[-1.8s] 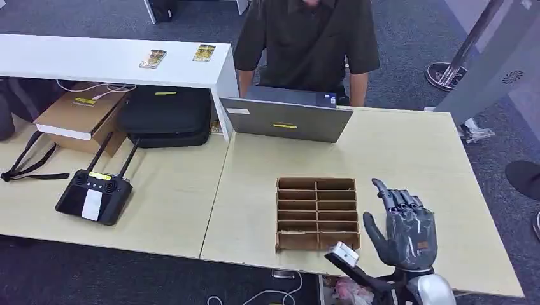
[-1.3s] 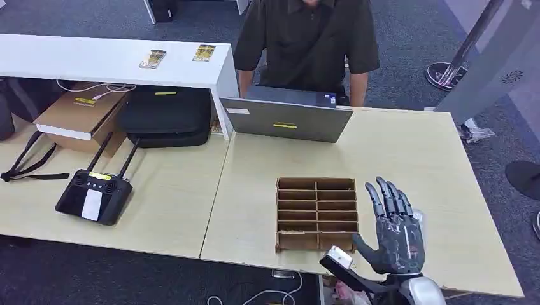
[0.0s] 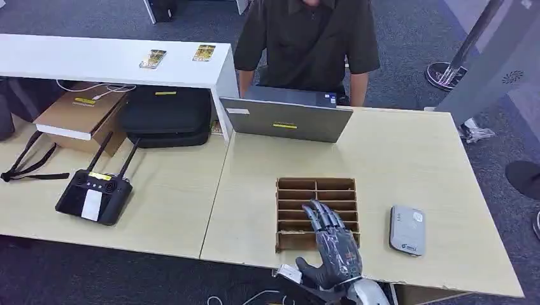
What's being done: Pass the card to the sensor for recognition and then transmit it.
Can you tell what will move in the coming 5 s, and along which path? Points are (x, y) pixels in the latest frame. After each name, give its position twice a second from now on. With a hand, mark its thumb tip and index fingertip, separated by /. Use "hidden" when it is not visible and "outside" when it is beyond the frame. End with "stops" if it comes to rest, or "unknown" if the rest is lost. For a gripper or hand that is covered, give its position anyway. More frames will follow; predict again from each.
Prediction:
five-fingered robot hand: (299, 259)/(304, 206) (292, 257)/(294, 205) (298, 257)/(297, 207) (301, 254)/(299, 212) (303, 250)/(301, 217) (307, 246)/(304, 223) (313, 237)/(310, 229) (310, 244)/(309, 217) (305, 254)/(306, 205) (289, 258)/(286, 208) (283, 257)/(278, 208)

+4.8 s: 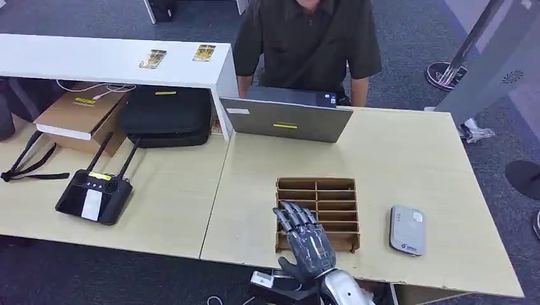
five-fingered robot hand: (280, 259)/(274, 209) (286, 255)/(284, 206) (308, 248)/(300, 200) (317, 246)/(309, 201) (328, 237)/(328, 190) (309, 246)/(303, 199) (295, 253)/(284, 206) (299, 252)/(286, 206) (307, 248)/(294, 203) (314, 243)/(300, 198) (316, 243)/(302, 198)

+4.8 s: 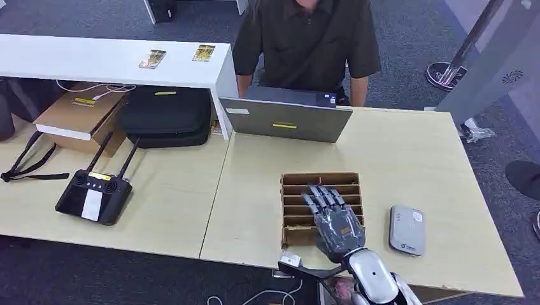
five-fingered robot hand: (318, 241)/(303, 195) (315, 244)/(302, 201) (319, 244)/(306, 201) (318, 230)/(313, 213) (316, 229)/(311, 213) (317, 240)/(305, 195) (311, 241)/(299, 195) (301, 242)/(288, 195) (298, 243)/(285, 196) (298, 243)/(288, 200) (299, 248)/(290, 201)

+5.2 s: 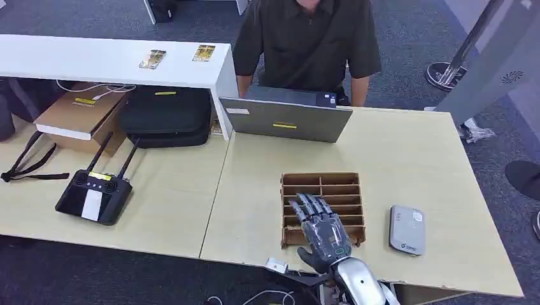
small yellow card: (298, 228) (298, 228) (298, 228) (298, 228) hidden hidden (395, 159) (386, 121) (365, 88) (325, 62) (301, 46)
brown slotted organizer: (322, 210) (322, 210) (322, 210) (323, 212) (325, 219) stops
five-fingered robot hand: (300, 249)/(291, 201) (295, 247)/(286, 198) (293, 239)/(286, 205) (295, 230)/(291, 220) (299, 231)/(294, 221) (354, 198)/(354, 189) (393, 157)/(396, 150) (386, 117)/(391, 109) (366, 91)/(372, 75) (328, 83)/(332, 52) (305, 79)/(309, 38)
human hand: outside outside outside outside outside outside outside outside (315, 43)/(314, 54) (304, 39)/(306, 54) (298, 37)/(301, 53)

